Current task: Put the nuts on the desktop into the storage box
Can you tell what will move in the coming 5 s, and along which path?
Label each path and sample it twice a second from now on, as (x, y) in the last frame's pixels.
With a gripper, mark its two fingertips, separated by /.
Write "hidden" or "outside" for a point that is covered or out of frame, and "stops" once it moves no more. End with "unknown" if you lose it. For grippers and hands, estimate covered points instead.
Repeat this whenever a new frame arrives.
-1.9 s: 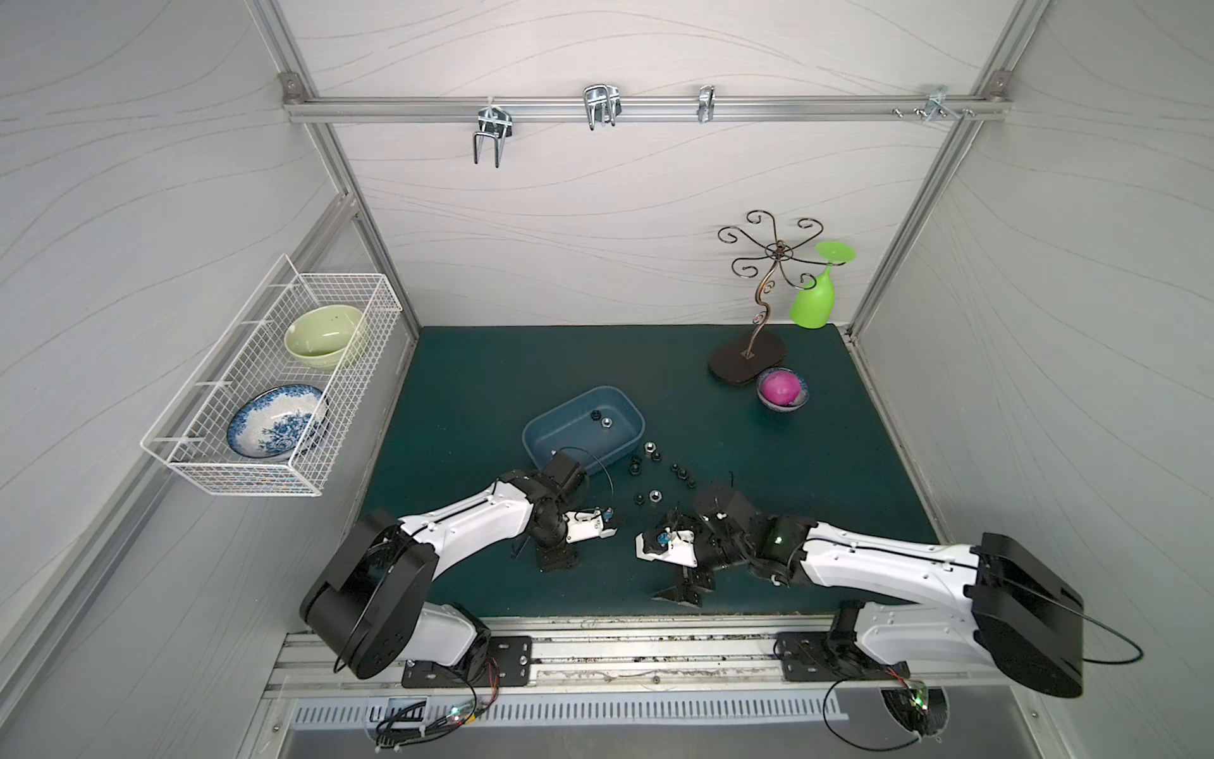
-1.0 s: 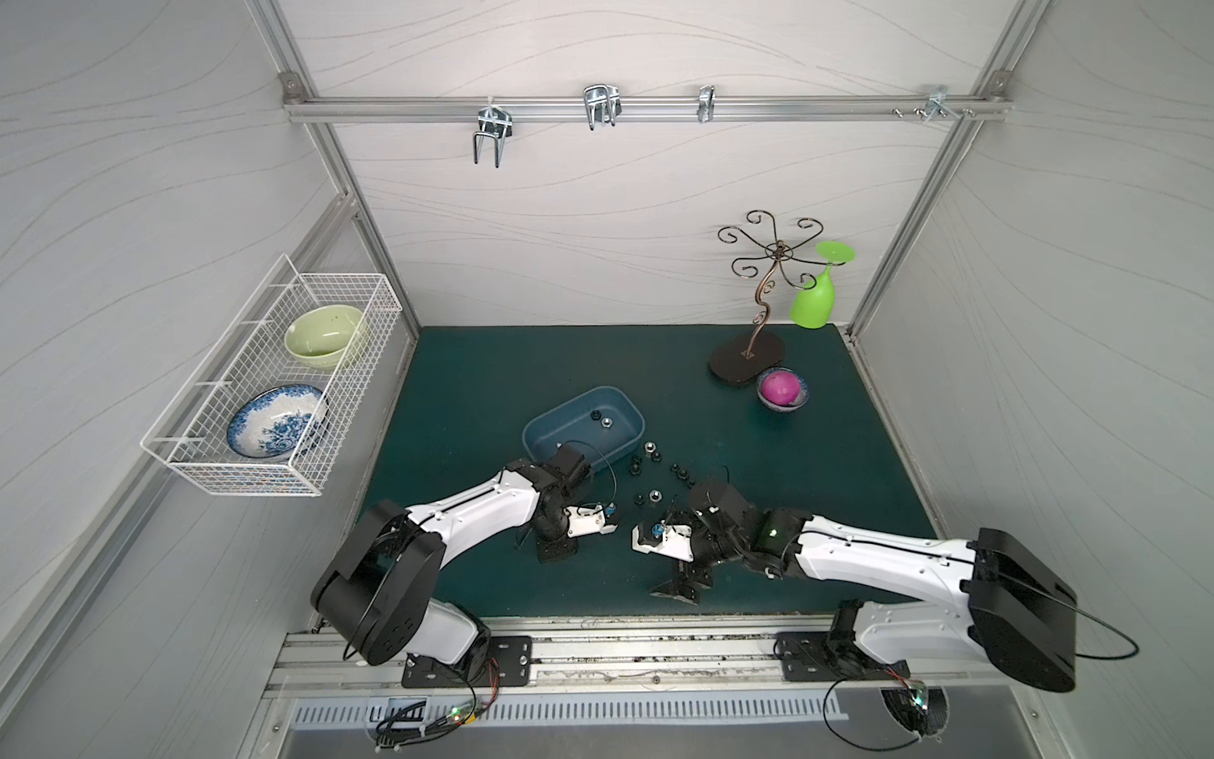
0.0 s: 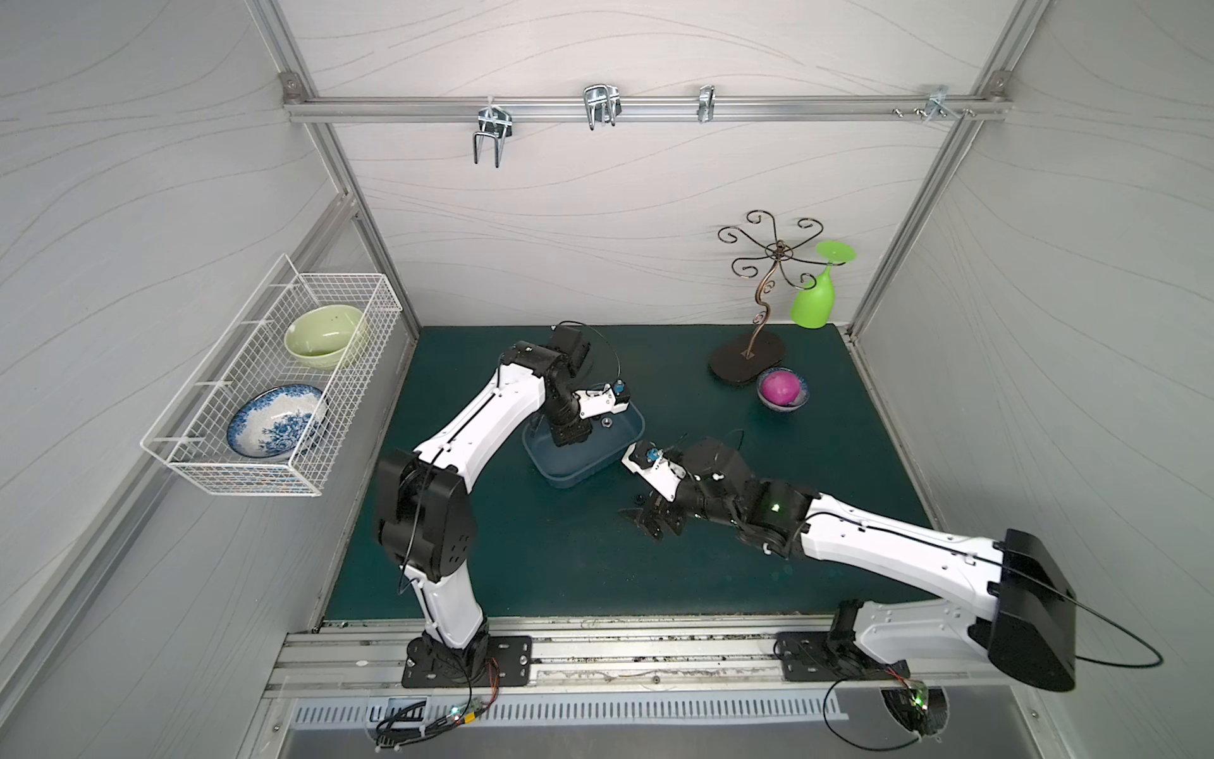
left gripper: (569, 444)/(582, 440) (565, 441)/(577, 439) (570, 443)/(582, 438) (572, 449)/(585, 443) (573, 440)/(595, 428) (586, 449)/(613, 435) (607, 473)/(636, 460) (620, 504)/(655, 494) (624, 518)/(657, 507) (623, 521)/(652, 507) (627, 510)/(648, 501)
right gripper: (632, 516)/(658, 537) (615, 492)/(638, 517) (607, 485)/(627, 510) (597, 479)/(617, 504) (604, 478)/(621, 505) (634, 498)/(653, 528) (675, 532)/(702, 562) (695, 563)/(722, 594) (698, 571)/(725, 603) (696, 560)/(725, 599) (696, 555)/(725, 596)

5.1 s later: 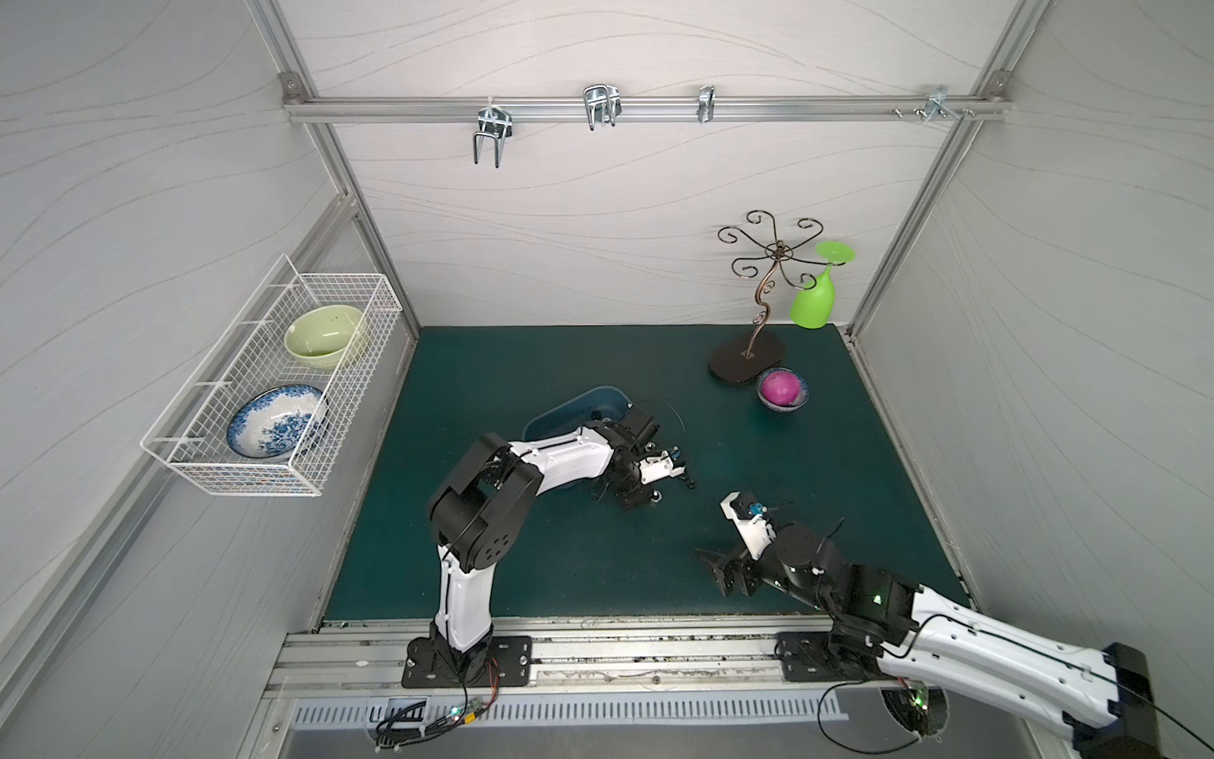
left gripper: (628, 507)/(647, 499) (632, 502)/(646, 495) (629, 481)/(642, 476) (604, 454)/(617, 448) (577, 438)/(589, 430) (572, 435)/(583, 428) (571, 436)/(582, 429) (571, 436)/(584, 429) (573, 435)/(592, 423) (586, 433)/(610, 419) (613, 453)/(639, 440)
right gripper: (696, 554)/(725, 596) (689, 548)/(720, 589) (668, 530)/(697, 567) (637, 508)/(665, 540) (612, 485)/(637, 513) (599, 477)/(623, 501) (590, 472)/(613, 493) (592, 476)/(615, 497) (599, 476)/(620, 497) (639, 496)/(668, 523) (683, 525)/(718, 555)

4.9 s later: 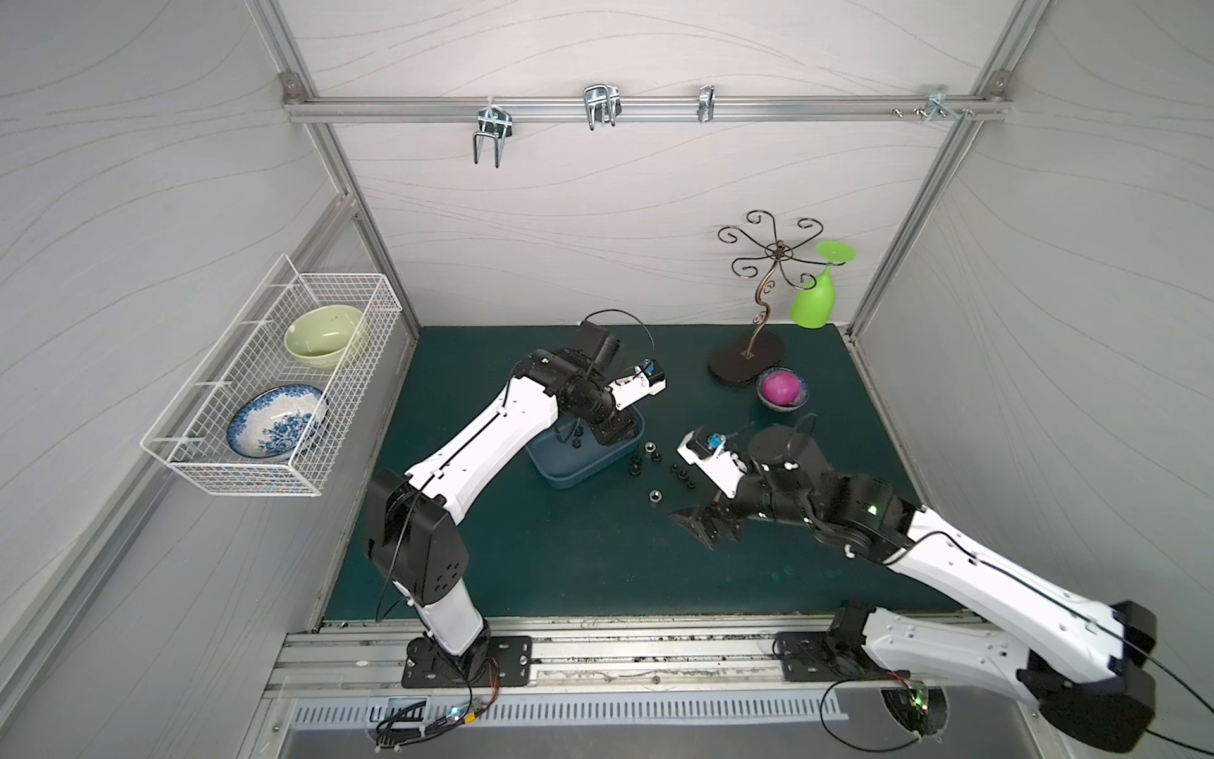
left gripper: (605, 444)/(632, 431) (634, 478)/(660, 466) (646, 503)/(669, 490) (647, 514)/(673, 499) (643, 502)/(670, 488) (643, 505)/(671, 491) (643, 505)/(669, 491) (643, 504)/(667, 491) stops
right gripper: (673, 516)/(709, 546) (709, 548)/(741, 580) (713, 559)/(736, 591) (715, 554)/(734, 587) (708, 554)/(732, 585) (704, 552)/(732, 584) (709, 550)/(730, 582) (709, 551)/(730, 581) (706, 552)/(730, 582) (705, 549)/(727, 580) (694, 541)/(718, 571)

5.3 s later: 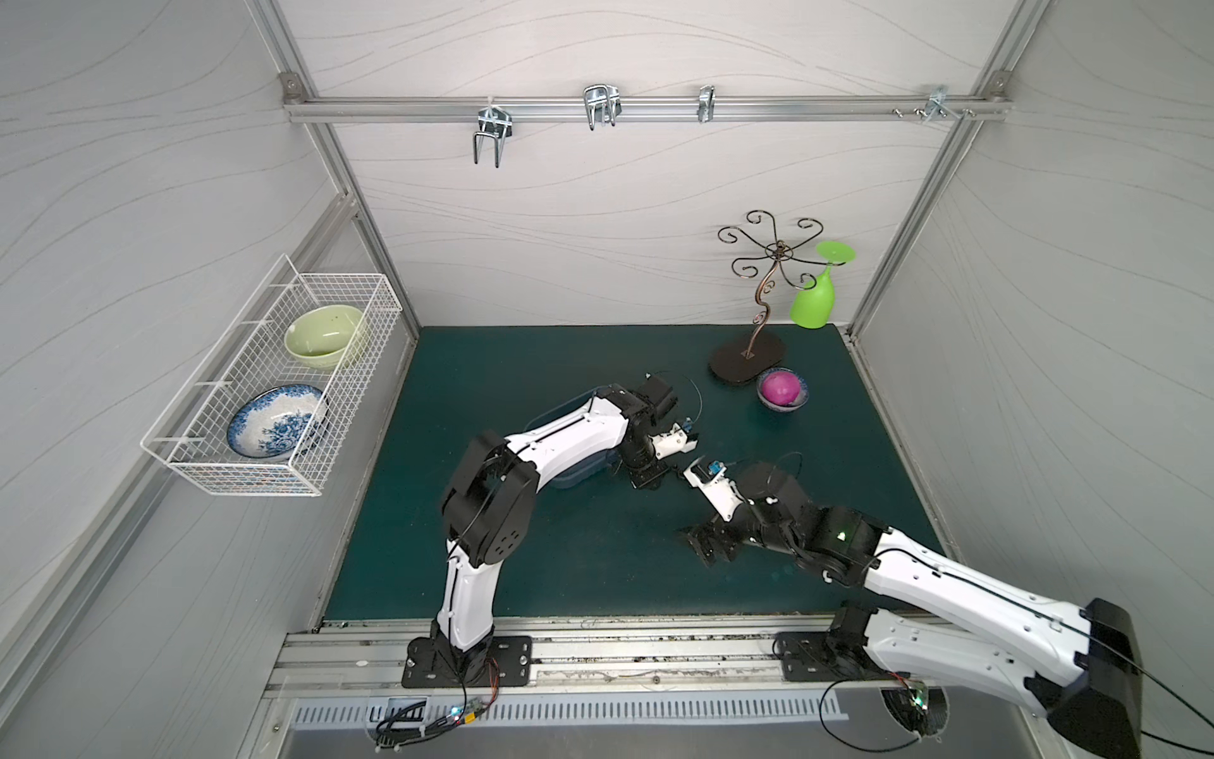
left gripper: (645, 488)/(656, 482) (616, 456)/(628, 449) (580, 434)/(591, 427) (558, 431)/(570, 424) (554, 445)/(566, 437) (555, 449)/(567, 442) (556, 451)/(569, 444) (554, 446)/(574, 437) (557, 427)/(579, 410) (567, 443)/(588, 424) (577, 493)/(611, 482)
right gripper: (683, 533)/(708, 562) (647, 505)/(674, 530) (619, 483)/(643, 507) (596, 471)/(619, 492) (583, 470)/(607, 489) (579, 478)/(601, 497) (579, 479)/(601, 498) (585, 477)/(606, 497) (595, 472)/(623, 494) (629, 474)/(659, 499) (665, 467)/(683, 493)

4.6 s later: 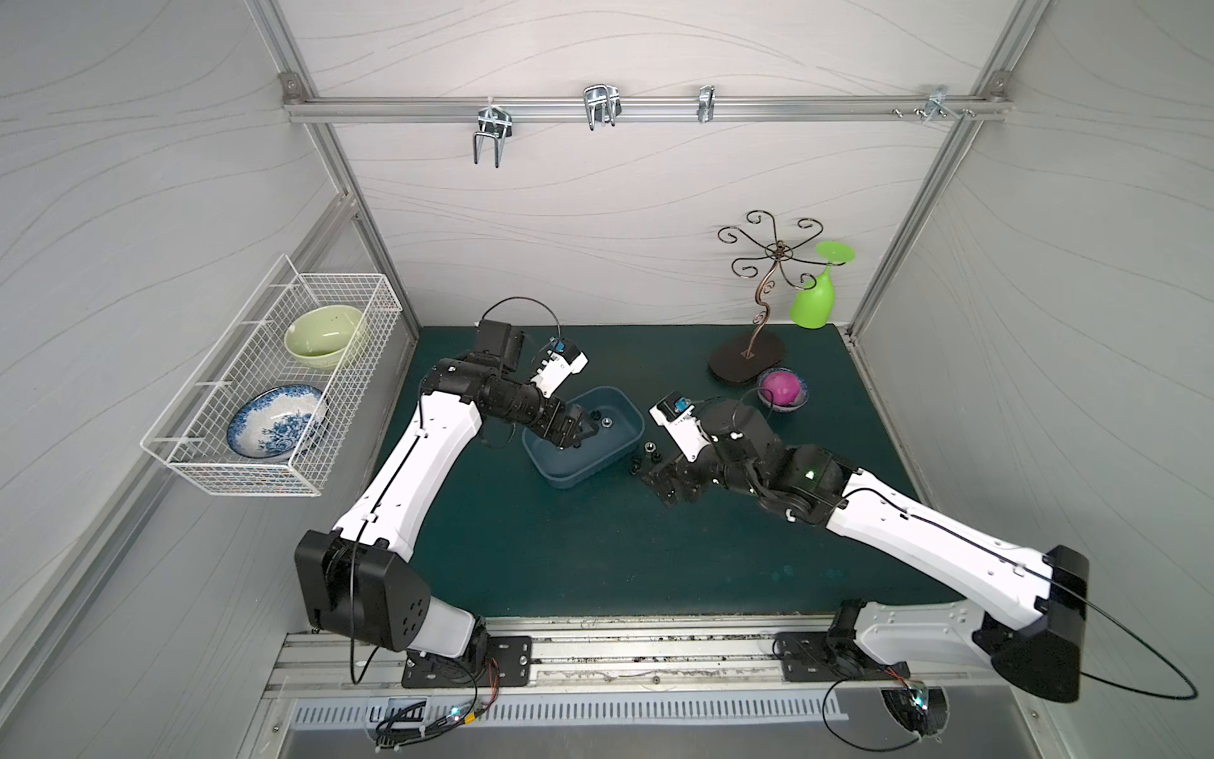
black hex nut: (635, 459) (635, 459) (635, 459) (635, 459) hidden hidden hidden hidden hidden (639, 438) (641, 422)
left gripper: (569, 448)/(590, 429) (579, 505)/(616, 495) (569, 534)/(610, 524) (566, 541)/(605, 526) (563, 541)/(599, 524) (563, 541)/(599, 524) (563, 541)/(601, 522) (563, 542)/(601, 523) (566, 533)/(605, 516) (584, 490)/(616, 470) (596, 462)/(617, 432)
right gripper: (637, 474)/(668, 501) (671, 465)/(687, 491) (657, 458)/(673, 482) (639, 456)/(656, 477) (634, 457)/(649, 478) (630, 455)/(641, 472) (632, 455)/(641, 472) (632, 459)/(640, 471) (634, 457)/(641, 466) (637, 438)/(643, 448) (641, 418)/(643, 428)

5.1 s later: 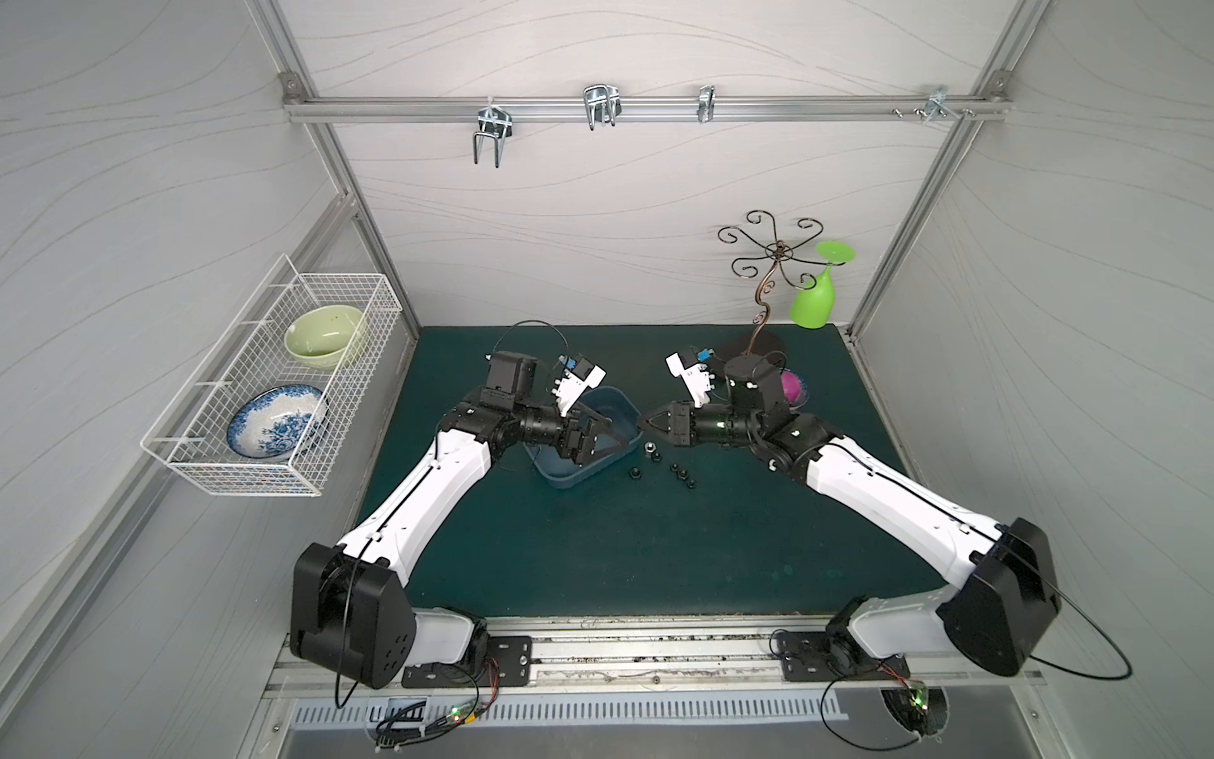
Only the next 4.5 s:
black hex nut: (641, 419) (632, 421) (621, 430) (618, 433) (615, 434) (616, 434) (609, 433) (589, 436) stops
left gripper: (598, 459)/(616, 427) (590, 459)/(618, 439) (606, 463)/(624, 451) (611, 453)/(622, 443) (614, 443)/(620, 433) (614, 440)/(618, 430) (607, 439)/(611, 429) (585, 442)/(593, 432) stops
right gripper: (641, 416)/(643, 425) (632, 417)/(634, 427) (621, 426)/(623, 436) (618, 429)/(620, 438) (615, 431)/(617, 440) (626, 421)/(632, 449) (639, 425)/(646, 452) (636, 478)/(666, 509) (635, 485)/(667, 517) (628, 497)/(656, 528)

